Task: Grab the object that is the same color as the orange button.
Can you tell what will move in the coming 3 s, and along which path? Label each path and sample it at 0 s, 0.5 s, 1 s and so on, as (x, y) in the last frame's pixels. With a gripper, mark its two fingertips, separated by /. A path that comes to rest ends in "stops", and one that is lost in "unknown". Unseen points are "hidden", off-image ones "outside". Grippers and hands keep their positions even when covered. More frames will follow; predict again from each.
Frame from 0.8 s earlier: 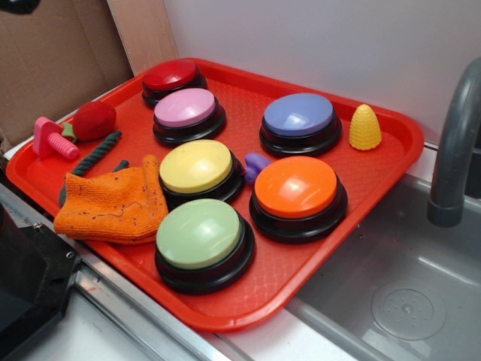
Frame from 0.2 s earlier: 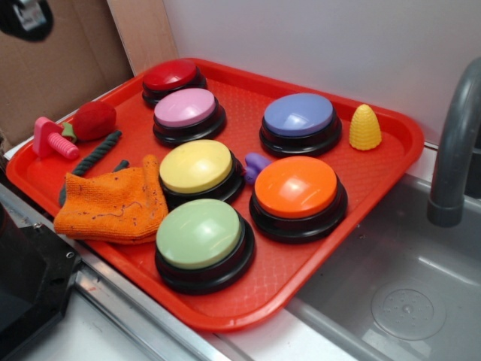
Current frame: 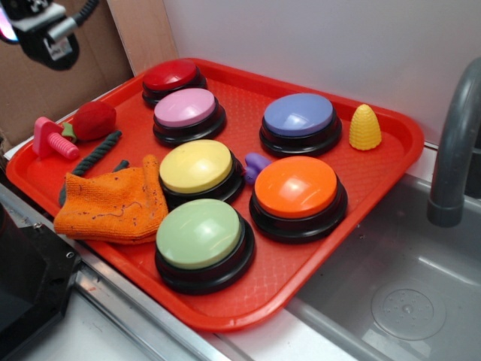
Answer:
robot's right gripper: (26, 40)/(65, 59) (77, 95)/(106, 125) (119, 142)/(133, 177) (140, 164)/(142, 200) (147, 168)/(144, 207) (151, 176)/(150, 207) (147, 179)/(147, 197)

